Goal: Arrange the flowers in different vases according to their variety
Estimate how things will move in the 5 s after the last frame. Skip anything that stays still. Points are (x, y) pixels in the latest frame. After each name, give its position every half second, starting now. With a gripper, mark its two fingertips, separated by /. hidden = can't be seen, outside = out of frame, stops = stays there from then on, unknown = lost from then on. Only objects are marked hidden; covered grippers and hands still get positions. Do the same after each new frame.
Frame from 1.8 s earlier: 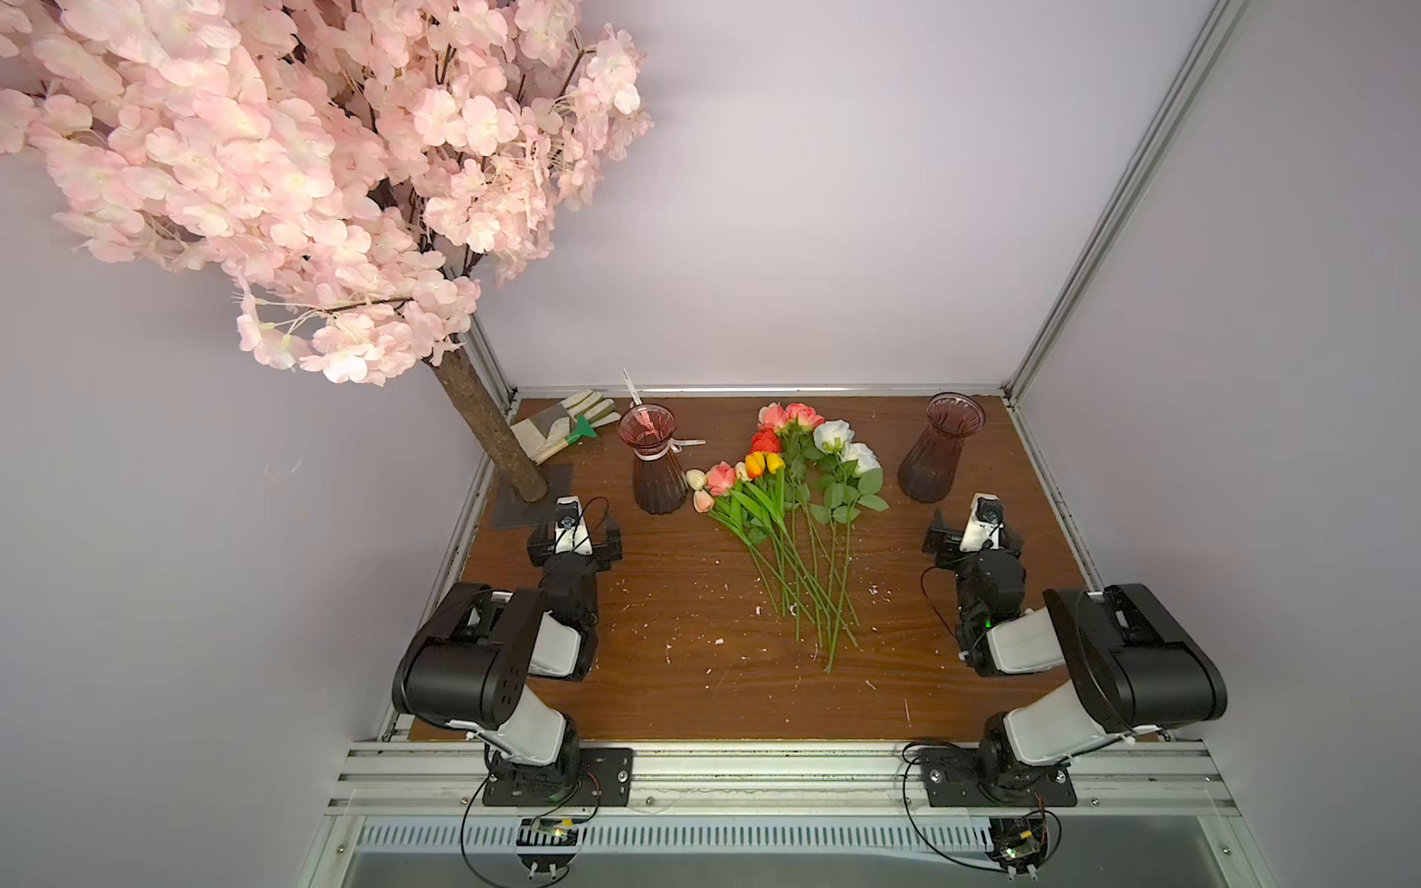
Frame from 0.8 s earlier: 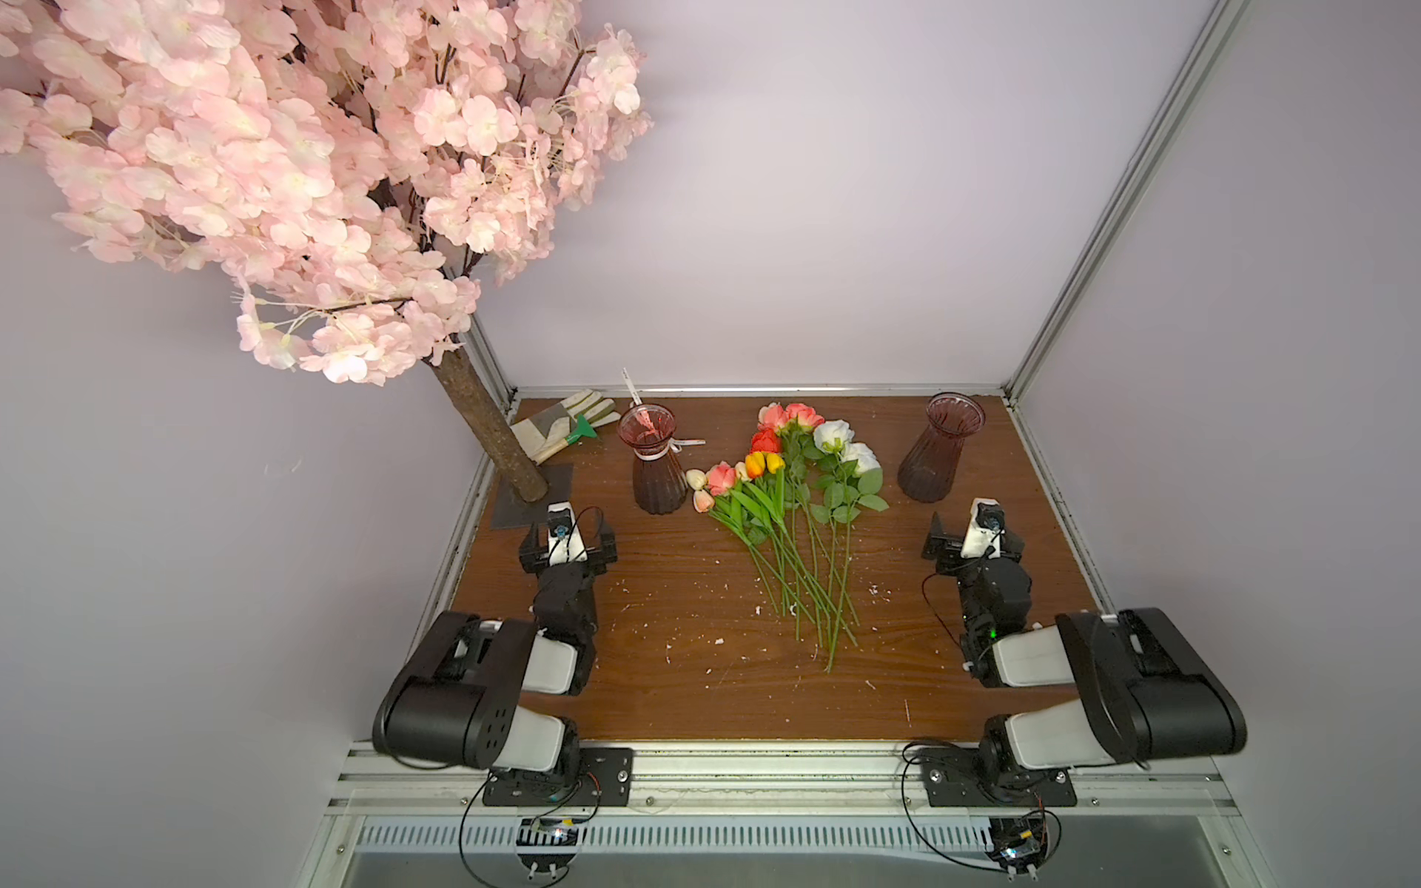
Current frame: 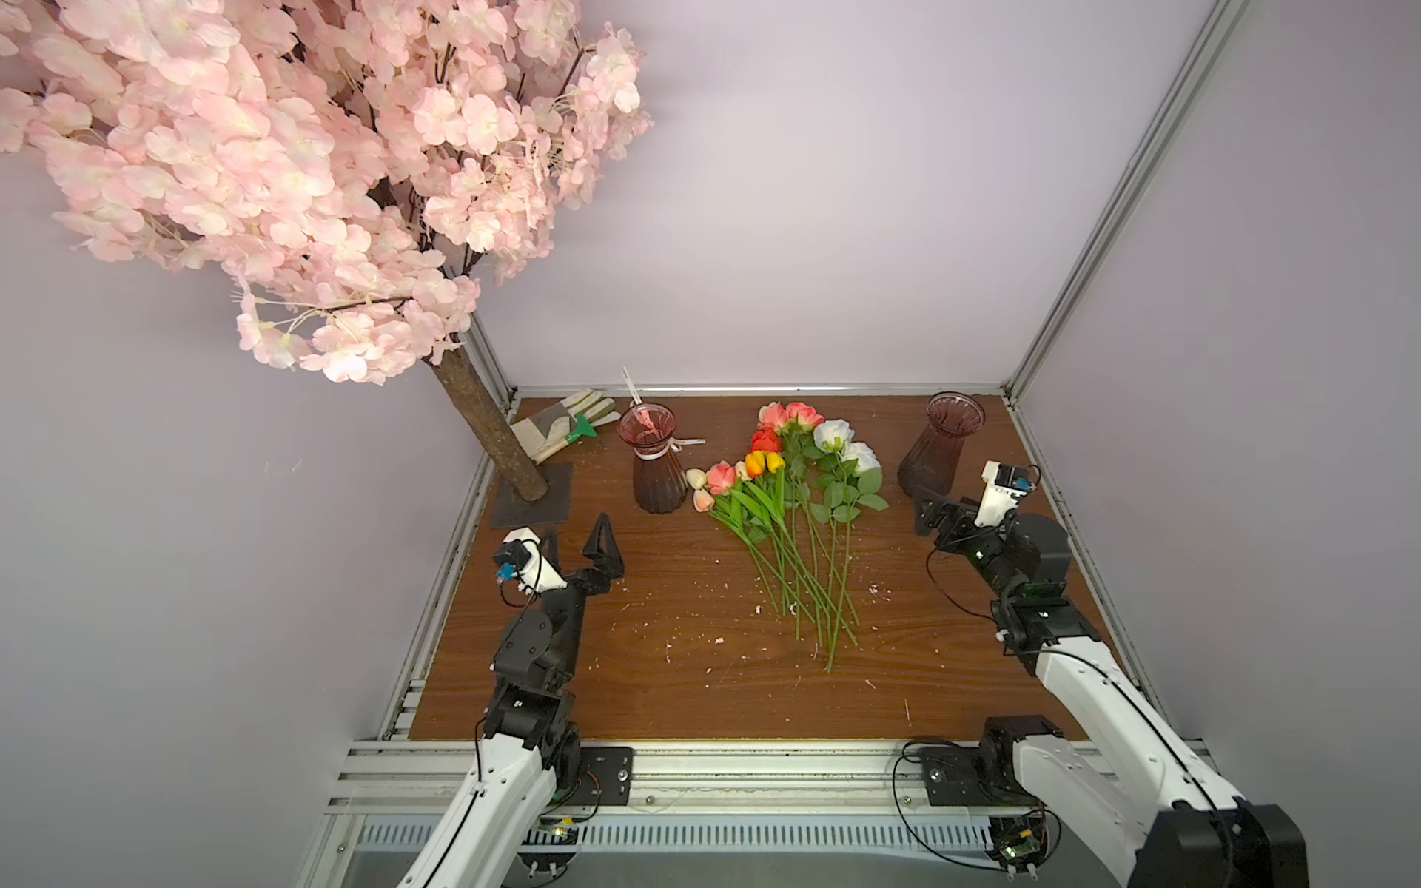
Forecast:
white rose with bluish tint: (839, 517) (839, 517) (839, 517) (844, 515) (949, 374) (1066, 262) (1044, 250) (1032, 255) (985, 317) (910, 355) (915, 352)
robot's left gripper: (557, 528)/(605, 517) (600, 538)/(642, 528) stops
robot's right gripper: (918, 489)/(961, 499) (865, 525)/(888, 532) (844, 537)/(861, 540) (852, 530)/(854, 530) (904, 409)/(906, 410) (1026, 316)/(1029, 318) (1020, 306)/(1023, 306) (1044, 275)/(1047, 276) (972, 351)/(987, 354) (948, 367)/(994, 374) (858, 468)/(890, 465)

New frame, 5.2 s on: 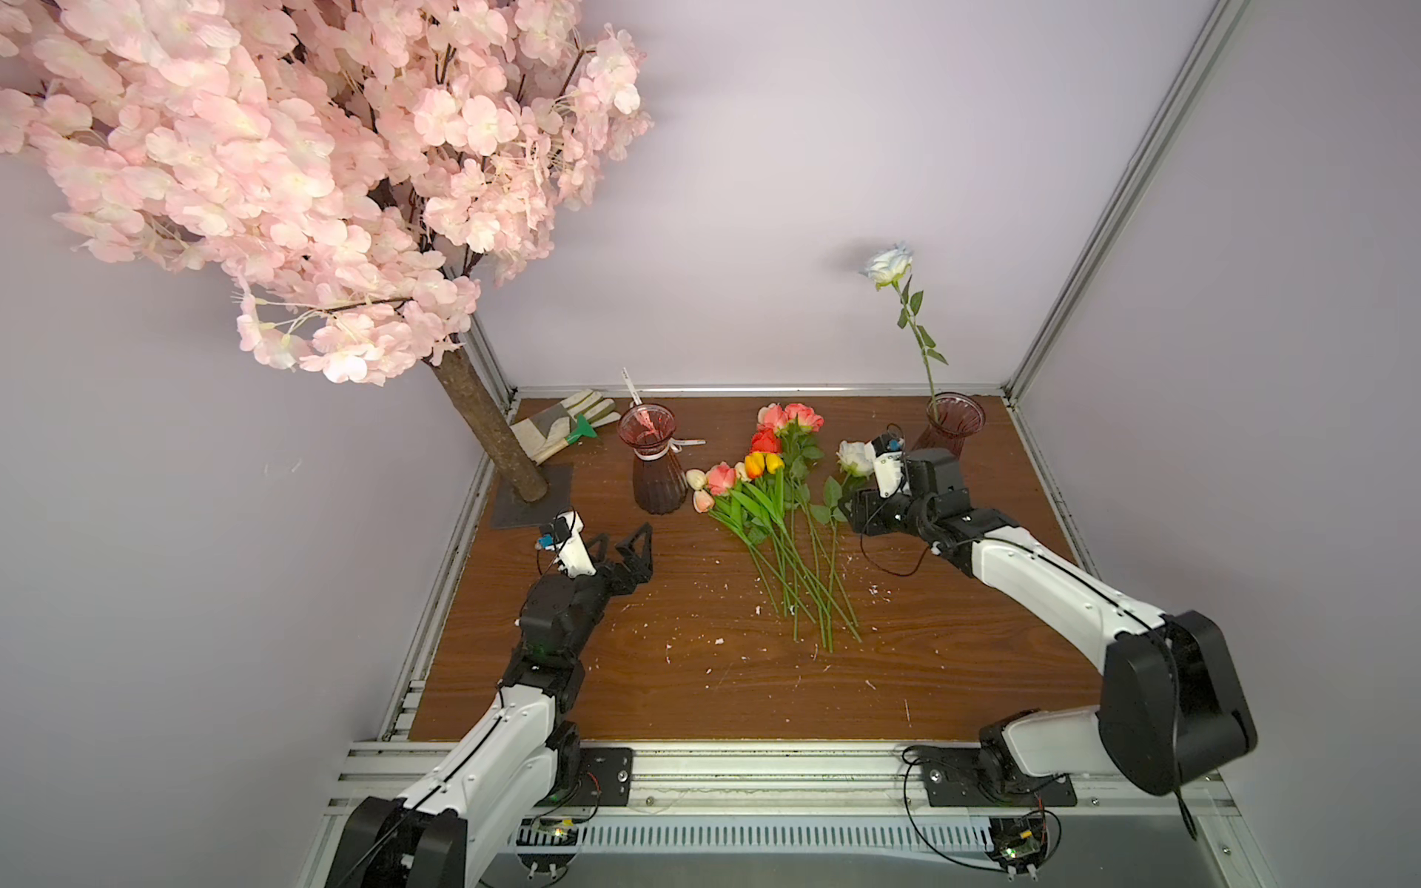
white rose: (842, 524) (842, 524) (842, 524) (839, 495) (892, 380) (949, 283) (1003, 268) (995, 308) (987, 375) (1009, 394) (1001, 388)
robot's left gripper: (610, 534)/(648, 526) (610, 534)/(648, 526) (610, 533)/(648, 525) (609, 531)/(647, 525) (607, 534)/(644, 527) (603, 531)/(641, 525) (603, 531)/(641, 525) (603, 531)/(641, 525) (614, 541)/(651, 534) (630, 548)/(664, 540) (695, 554)/(715, 544)
robot's right gripper: (841, 500)/(868, 497) (835, 532)/(857, 531) (828, 537)/(837, 536) (837, 509)/(839, 509) (876, 436)/(878, 436) (930, 313)/(932, 313) (991, 295)/(993, 295) (971, 333)/(973, 333) (952, 370)/(986, 376) (925, 411)/(969, 414) (891, 522)/(937, 526)

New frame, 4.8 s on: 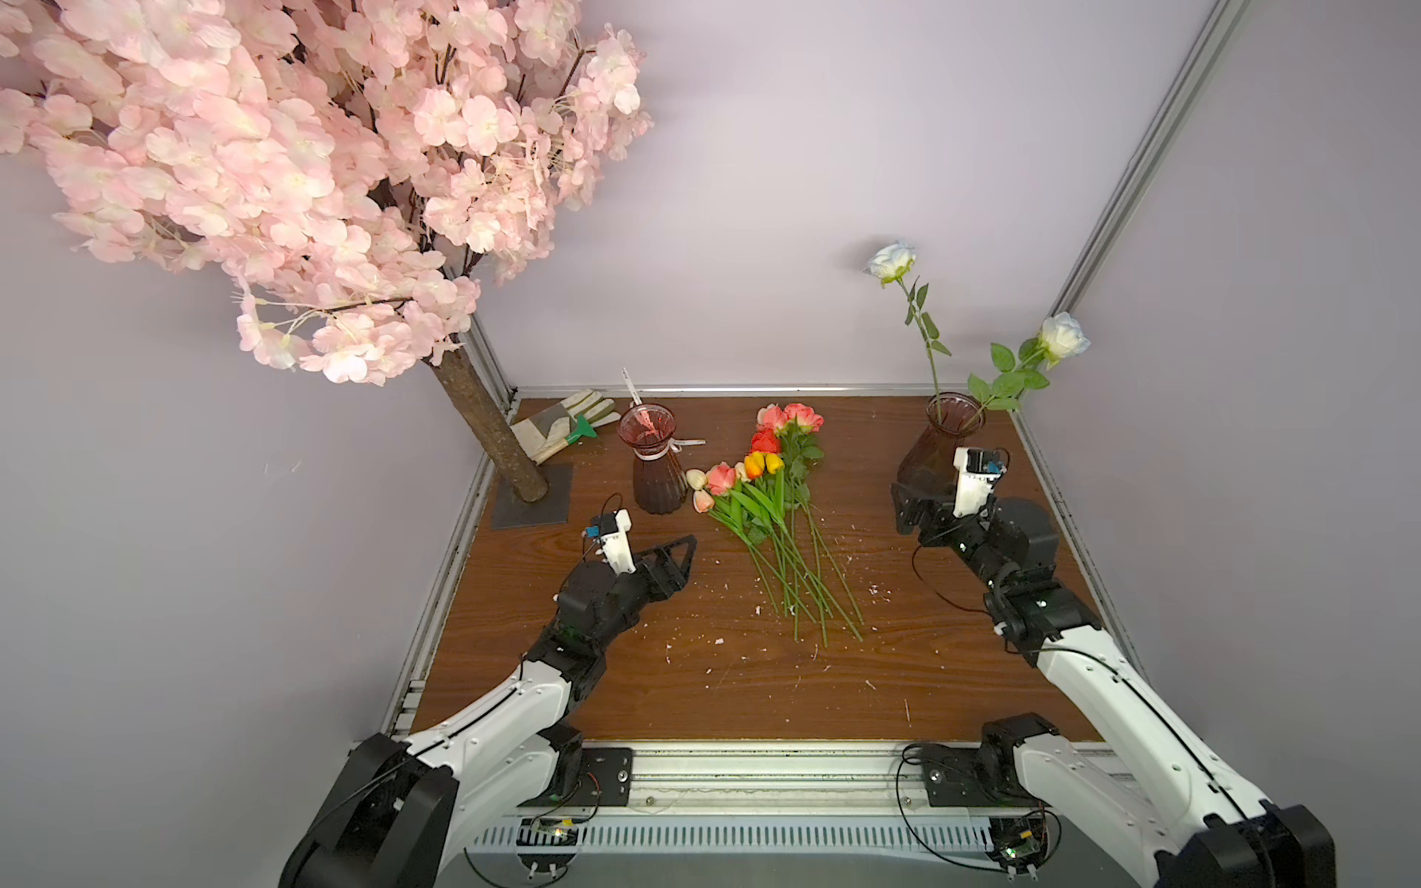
cream tulip: (777, 533) (777, 533) (777, 533) (777, 533) (777, 533) (777, 533) (783, 529) (775, 483) (693, 395) (626, 295) (635, 335)
robot's left gripper: (668, 548)/(693, 539) (736, 543)/(749, 535) (780, 534)/(790, 528) (777, 547)/(787, 541) (784, 549)/(791, 544) (787, 548)/(795, 543) (792, 547)/(792, 546) (786, 514)/(786, 514) (710, 439)/(710, 439) (641, 344)/(641, 344) (636, 376)/(637, 376)
robot's right gripper: (895, 483)/(944, 484) (899, 544)/(945, 551) stops

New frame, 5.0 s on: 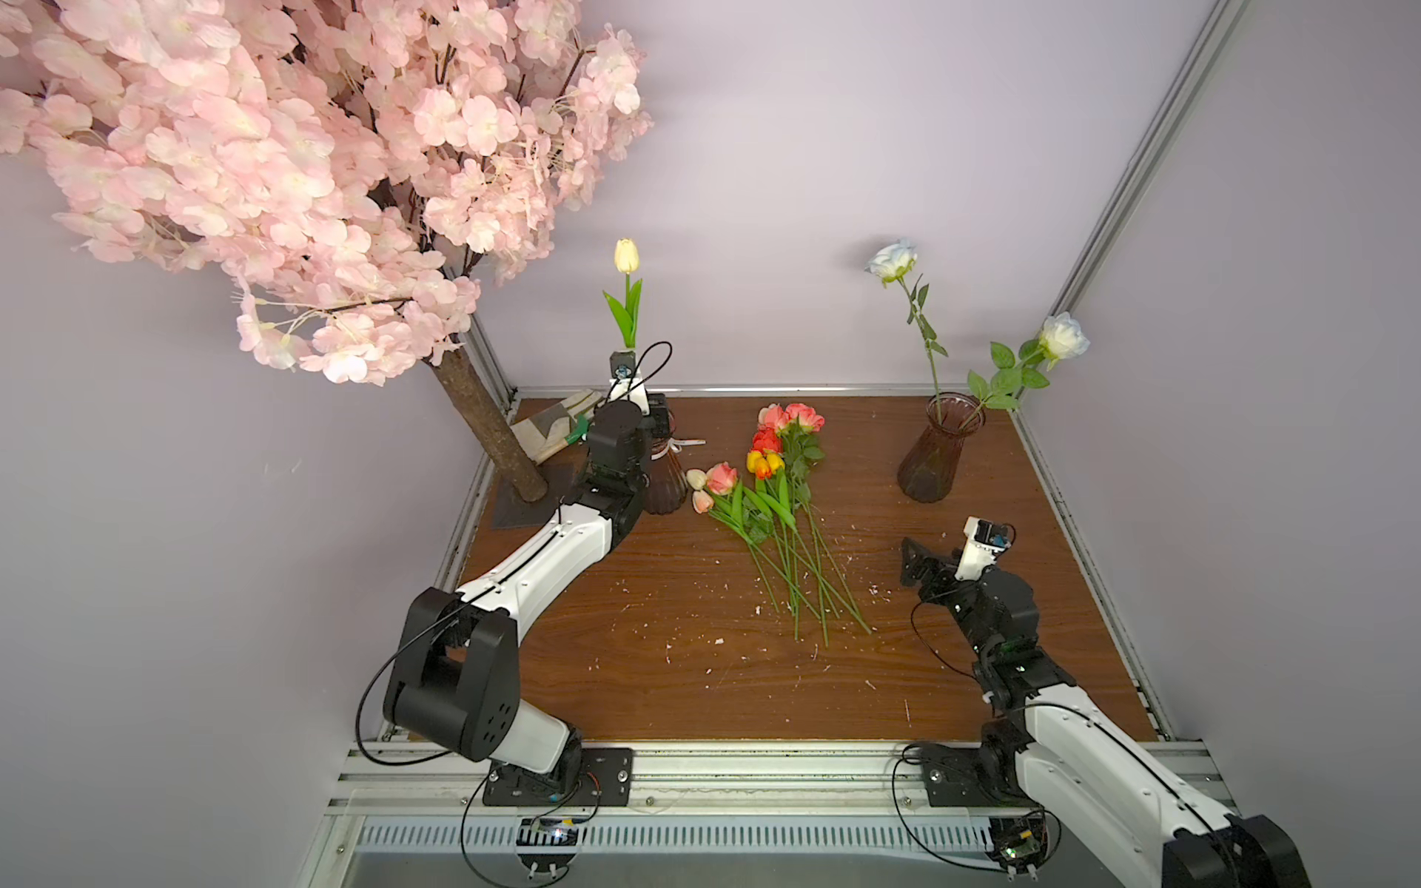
cream tulip: (635, 335) (644, 391) (648, 416) stops
pale pink tulip: (748, 546) (748, 546) (748, 546) (748, 546) (748, 546) (748, 546) (748, 546) (752, 545) (754, 518) (733, 462) (681, 419)
robot's left gripper: (636, 376)/(637, 376) (599, 388)/(628, 381) (628, 460)/(676, 443) (679, 528)/(713, 505) (729, 556)/(743, 540) (757, 558)/(765, 545) (764, 561)/(773, 546) (774, 551)/(774, 551) (775, 535)/(775, 535) (747, 470)/(747, 470) (672, 396)/(672, 396)

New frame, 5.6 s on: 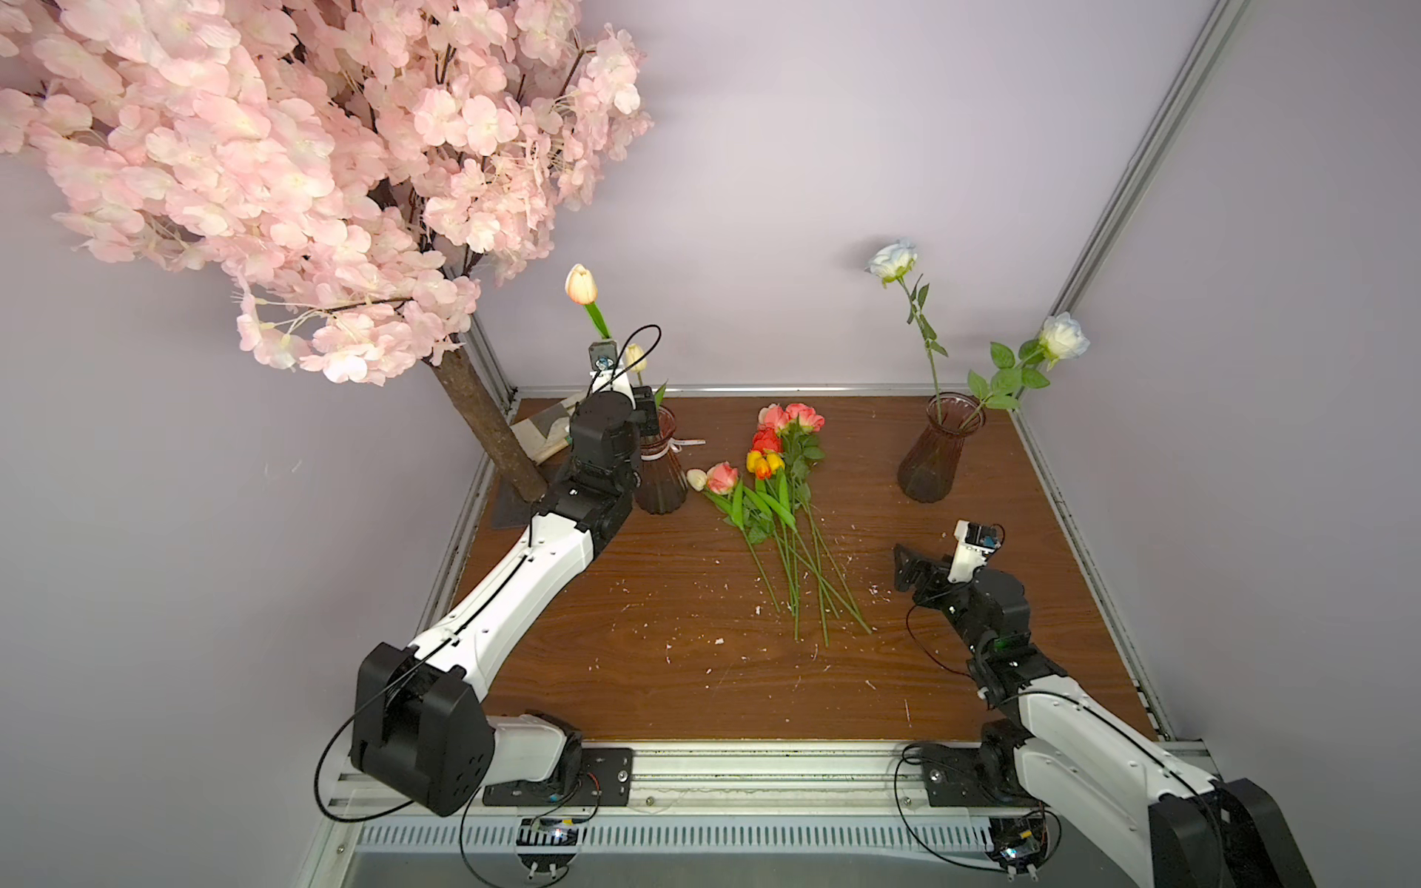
pale pink tulip: (617, 366) (648, 435) (668, 431) stops
cream tulip: (735, 528) (735, 528) (735, 528) (735, 528) (735, 528) (735, 528) (735, 528) (732, 528) (729, 468) (690, 373) (637, 331)
robot's left gripper: (622, 373)/(622, 373) (616, 407)/(650, 401) (645, 454)/(686, 446) (687, 504)/(718, 497) (711, 515)/(735, 505) (744, 542)/(759, 536) (749, 542)/(755, 539) (747, 542)/(747, 541) (742, 489)/(742, 489) (703, 404)/(703, 404) (645, 358)/(645, 358)

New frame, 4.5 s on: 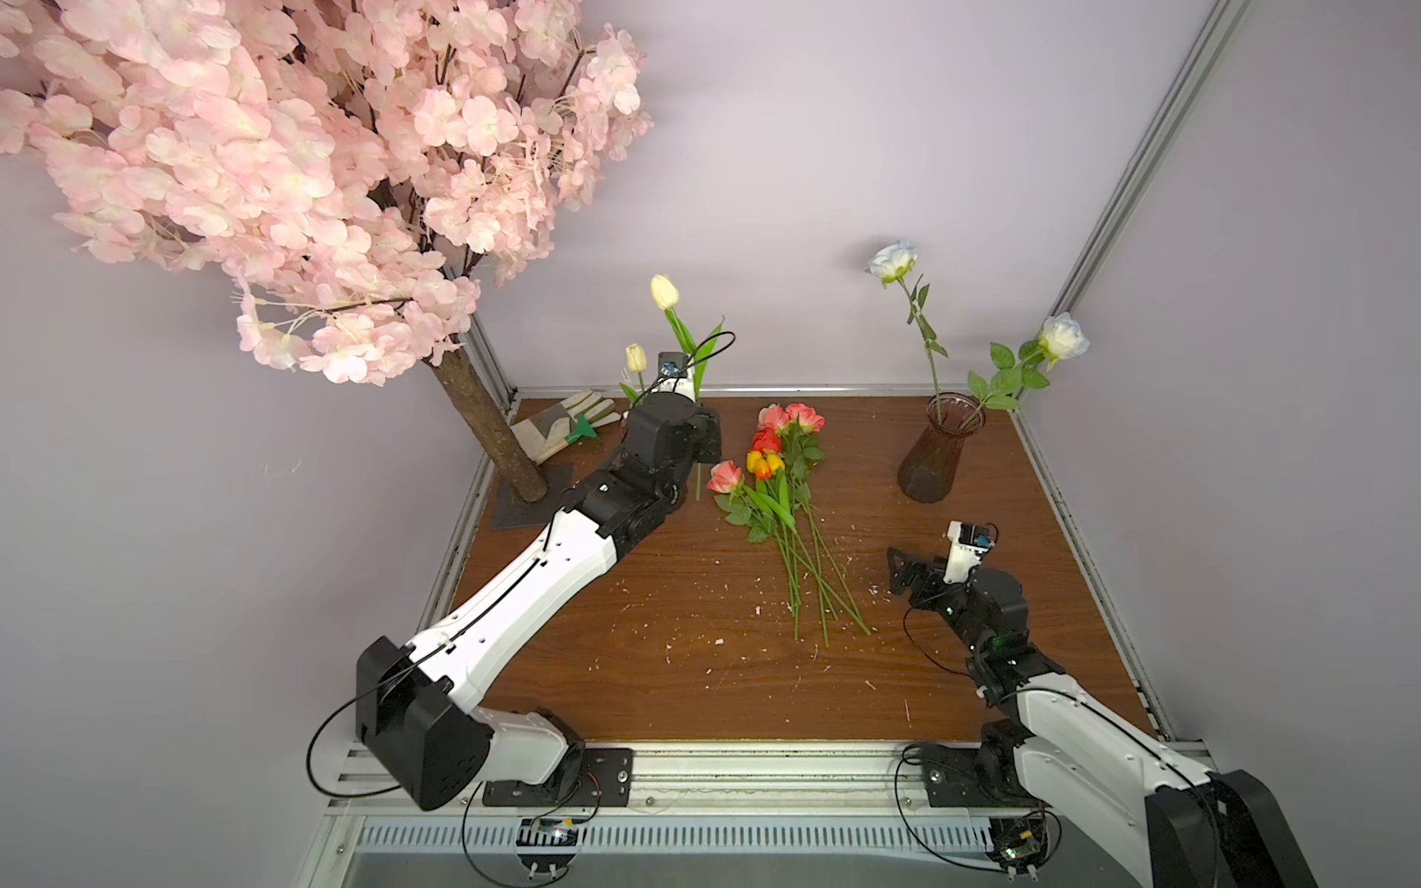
cream tulip: (690, 373) (637, 331) (628, 351) (621, 325) (628, 367) (634, 416) stops
orange tulip: (784, 526) (784, 526) (784, 526) (784, 526) (784, 526) (784, 526) (784, 526) (784, 526) (784, 526) (788, 526) (795, 488)
robot's left gripper: (703, 404)/(703, 404) (645, 358)/(645, 358) (632, 374)/(632, 374) (632, 345)/(632, 345) (634, 372)/(638, 372) (607, 386)/(650, 382) (612, 480)/(661, 468) (608, 538)/(655, 528) (601, 534)/(649, 523) stops
robot's right gripper: (890, 550)/(933, 558) (890, 551)/(933, 560) (889, 552)/(932, 561) (888, 553)/(932, 562) (888, 554)/(930, 562) (876, 551)/(917, 556) (844, 533)/(881, 533) (801, 538)/(825, 533) (788, 529)/(799, 526) (795, 540)/(803, 537) (799, 507)/(800, 507)

